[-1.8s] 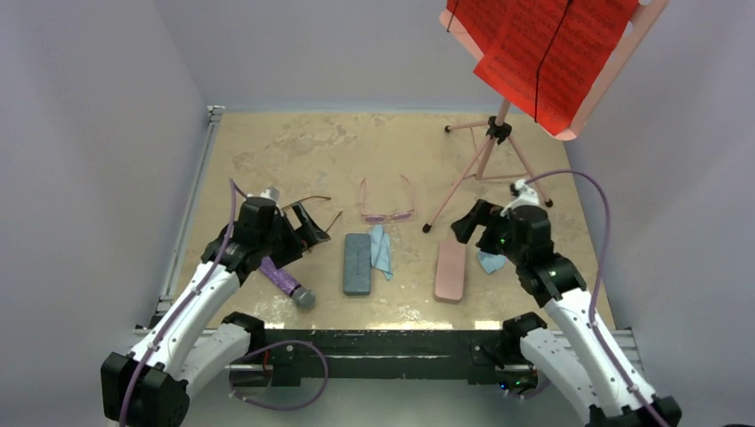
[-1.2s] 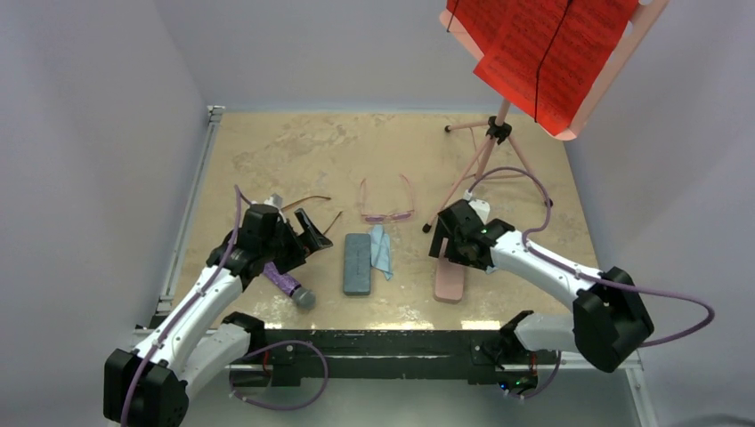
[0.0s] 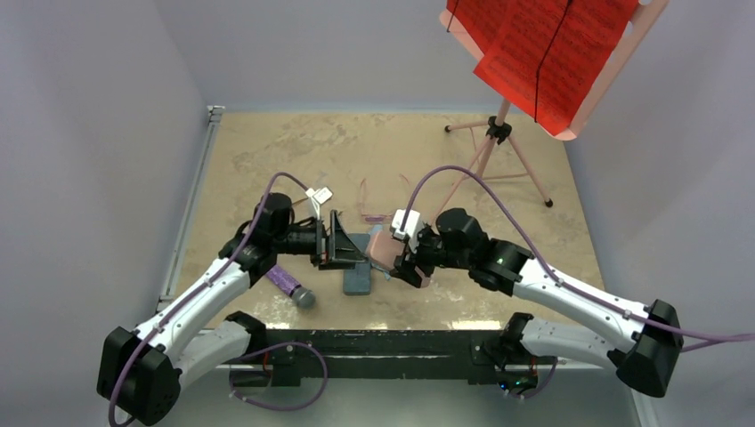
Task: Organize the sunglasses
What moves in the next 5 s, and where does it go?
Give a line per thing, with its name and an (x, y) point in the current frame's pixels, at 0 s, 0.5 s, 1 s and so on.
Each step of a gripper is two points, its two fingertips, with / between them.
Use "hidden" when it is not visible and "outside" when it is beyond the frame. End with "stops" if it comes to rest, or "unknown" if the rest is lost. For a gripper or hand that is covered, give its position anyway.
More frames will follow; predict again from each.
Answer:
pink glasses case: (396, 257) (392, 253) (387, 238) (379, 187) (376, 176) (379, 178) (382, 179) (390, 211) (393, 257) (388, 266) (385, 266)
robot's left gripper: (355, 265)/(367, 258) (371, 267)/(377, 263) (370, 242)/(376, 240) (358, 190)/(367, 197) (361, 186)/(370, 194) (360, 188)/(370, 197) (365, 190)/(374, 200) (351, 205)/(374, 232) (378, 240)/(385, 259) (388, 245)/(385, 269) (391, 245)/(389, 264)
robot's right gripper: (392, 271)/(401, 245) (384, 280)/(387, 251) (388, 254)/(407, 218) (413, 208)/(431, 216) (397, 188)/(408, 203) (387, 164)/(395, 184) (383, 168)/(390, 186) (390, 191)/(401, 195) (389, 264)/(396, 243) (386, 281)/(386, 255) (382, 274)/(383, 248)

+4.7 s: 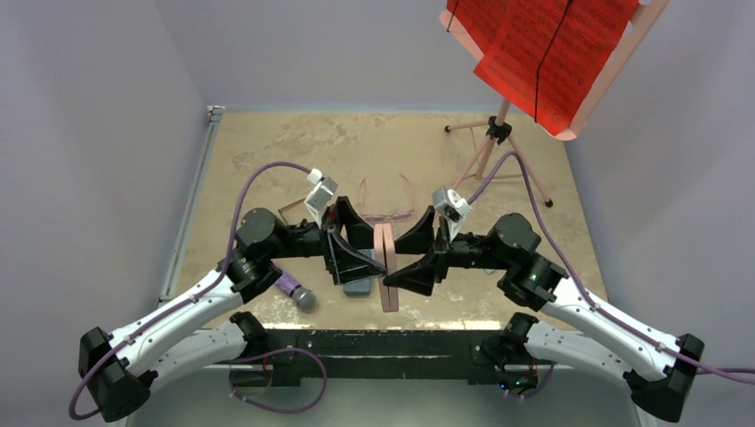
pink glasses case: (386, 268) (385, 264) (393, 264) (402, 262) (394, 243) (387, 236) (387, 241) (393, 255) (395, 254) (404, 253) (410, 251)
robot's left gripper: (390, 244)/(387, 269) (389, 242)/(387, 263) (382, 250)/(374, 276) (371, 240)/(375, 258) (367, 205)/(375, 229) (380, 206)/(383, 228) (387, 213)/(385, 230) (389, 236)/(376, 260) (385, 235)/(371, 258) (369, 242)/(367, 244) (360, 198)/(365, 219)
robot's right gripper: (385, 276)/(385, 250) (382, 274)/(383, 248) (391, 278)/(392, 253) (398, 268)/(402, 243) (386, 242)/(396, 226) (381, 236)/(390, 218) (383, 242)/(388, 222) (401, 254)/(399, 236) (402, 251)/(399, 238) (419, 250)/(415, 231) (422, 232)/(432, 222)

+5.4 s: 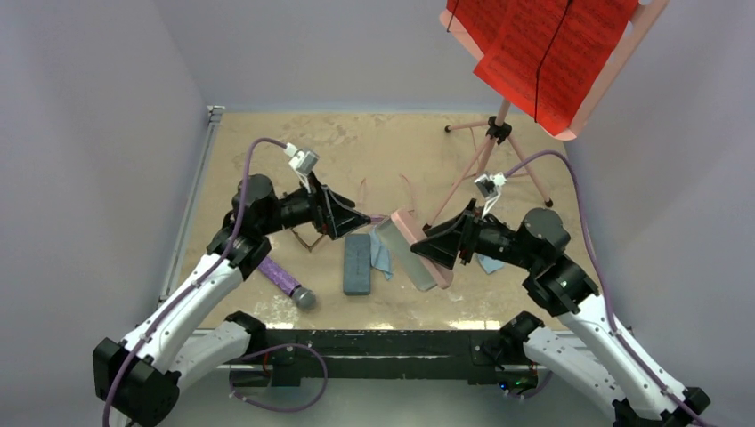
pink glasses case: (414, 250) (415, 251) (420, 248) (425, 245) (442, 247) (447, 248) (442, 247) (439, 247) (439, 252) (440, 257) (440, 259)
robot's left gripper: (354, 204)/(369, 218) (374, 229)/(383, 244) (377, 235)/(378, 236) (387, 242)/(389, 242) (427, 243)/(428, 243) (419, 248)/(422, 247) (398, 253)/(415, 252) (383, 241)/(412, 242) (343, 249)/(375, 248) (313, 258)/(346, 253) (312, 260)/(345, 254)
robot's right gripper: (413, 244)/(421, 233) (402, 253)/(407, 244) (404, 237)/(419, 230) (465, 225)/(491, 228) (463, 238)/(490, 242) (465, 238)/(492, 244) (466, 239)/(493, 247) (456, 242)/(485, 247) (420, 242)/(450, 249) (420, 265)/(446, 273) (415, 269)/(442, 272)

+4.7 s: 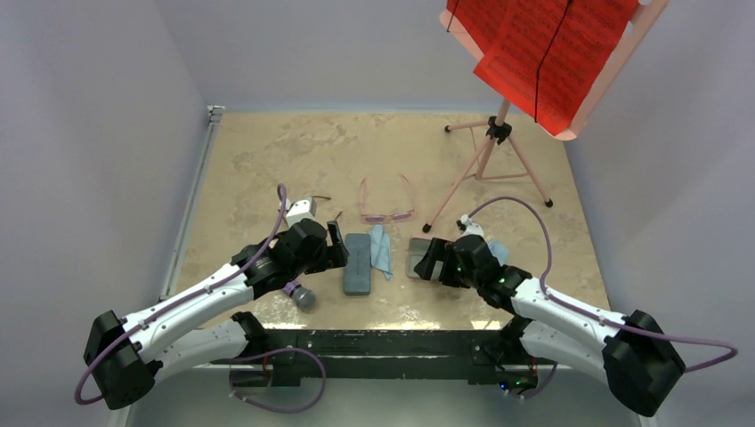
light blue cleaning cloth: (381, 251) (381, 251) (381, 251) (381, 251) (381, 251) (371, 254) (349, 261) (371, 299) (377, 308) stops
grey-blue glasses case: (357, 263) (357, 263) (357, 263) (357, 263) (357, 263) (351, 262) (337, 261) stops
robot's left gripper: (313, 259)/(346, 253) (311, 260)/(344, 254) (307, 264)/(340, 258) (296, 275)/(329, 267) (294, 277)/(327, 269) (294, 278)/(327, 270) (284, 282)/(317, 272) (294, 280)/(327, 272) (324, 283)/(355, 280) (307, 286)/(339, 279) (299, 289)/(332, 280)
robot's right gripper: (416, 268)/(442, 273) (416, 266)/(444, 269) (397, 278)/(425, 270) (382, 279)/(410, 269) (375, 272)/(400, 262) (380, 273)/(391, 269) (341, 264)/(342, 263) (395, 301)/(399, 300) (419, 307)/(437, 304) (364, 328)/(380, 321) (378, 327)/(390, 321)

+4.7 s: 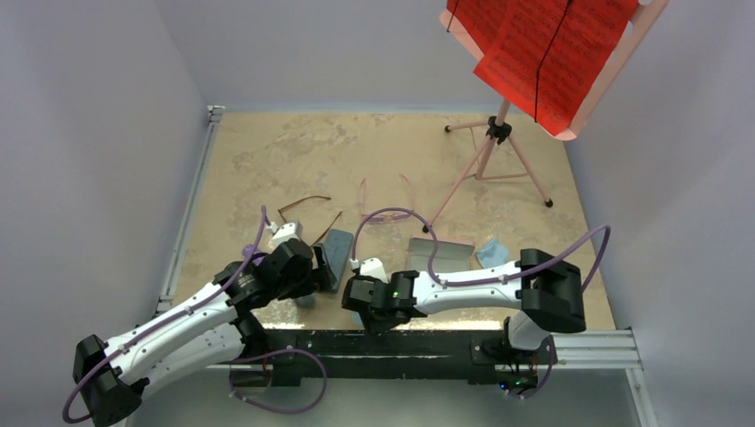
light blue cleaning cloth: (377, 308) (377, 308) (377, 308) (379, 308) (380, 309) (381, 309) (381, 310) (377, 301) (371, 283) (363, 265) (391, 292)
robot's left gripper: (302, 287)/(335, 279) (299, 289)/(331, 280) (297, 290)/(330, 280) (303, 290)/(336, 282) (333, 291)/(361, 286) (347, 305)/(368, 302) (357, 313)/(370, 311) (361, 307)/(372, 305) (367, 292)/(378, 291) (342, 268)/(358, 265) (350, 287)/(365, 285)
robot's right gripper: (371, 328)/(385, 321) (379, 325)/(389, 320) (382, 324)/(386, 322) (387, 320)/(387, 320) (401, 308)/(401, 308) (407, 312)/(407, 312) (401, 316)/(401, 316) (398, 315)/(398, 315) (395, 294)/(395, 294) (370, 259)/(370, 259) (423, 313)/(423, 313)

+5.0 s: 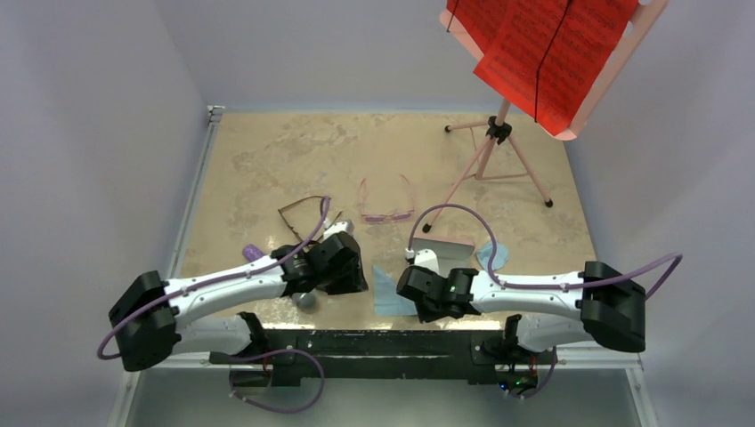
light blue cleaning cloth: (394, 295) (394, 297) (395, 298) (395, 298) (390, 304) (386, 310) (385, 307) (387, 307) stops
robot's left gripper: (352, 288)/(366, 287) (371, 308)/(379, 307) (374, 311)/(381, 311) (378, 306)/(378, 306) (374, 295)/(374, 295) (366, 313)/(366, 313) (382, 306)/(382, 306) (384, 307)/(390, 307) (387, 304)/(394, 304) (389, 300)/(397, 300) (387, 296)/(397, 297)
robot's right gripper: (423, 313)/(423, 313) (419, 312)/(419, 312) (418, 314)/(418, 314) (418, 314)/(418, 314) (408, 315)/(408, 315) (407, 322)/(407, 322) (416, 305)/(416, 305) (422, 308)/(422, 308) stops

